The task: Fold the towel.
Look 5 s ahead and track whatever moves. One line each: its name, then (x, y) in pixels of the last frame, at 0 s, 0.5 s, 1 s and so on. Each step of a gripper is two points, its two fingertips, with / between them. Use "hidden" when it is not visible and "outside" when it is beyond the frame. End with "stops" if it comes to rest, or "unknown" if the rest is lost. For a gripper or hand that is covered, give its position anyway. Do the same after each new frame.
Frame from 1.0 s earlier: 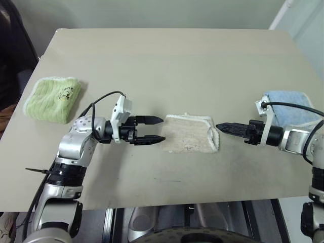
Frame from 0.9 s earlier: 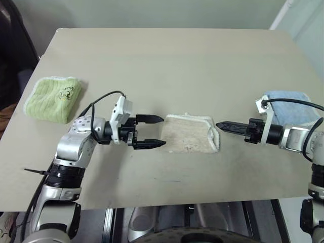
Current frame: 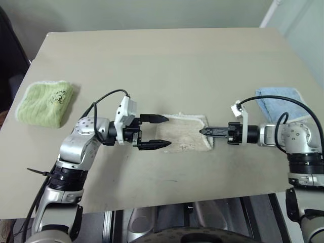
beige folded towel: (184, 133) (183, 134) (182, 134) (234, 107) (286, 80) (297, 90) (298, 101) (300, 108) (303, 111) (298, 110) (299, 111)
left gripper: (169, 119)/(172, 143) (167, 121)/(170, 145) (166, 119)/(169, 143) (173, 117)/(176, 140) (181, 115)/(184, 138) (181, 115)/(184, 138) (182, 116)/(184, 139) (181, 116)/(184, 139) (182, 116)/(185, 138) (182, 112)/(186, 134) (166, 105)/(171, 126)
right gripper: (199, 131)/(200, 134) (192, 135)/(194, 137) (193, 136)/(195, 137) (244, 106)/(245, 108) (295, 76)/(295, 79) (304, 90)/(304, 92) (303, 106)/(303, 108) (303, 116)/(303, 118) (309, 121)/(307, 128) (322, 112)/(323, 127) (266, 111)/(285, 102)

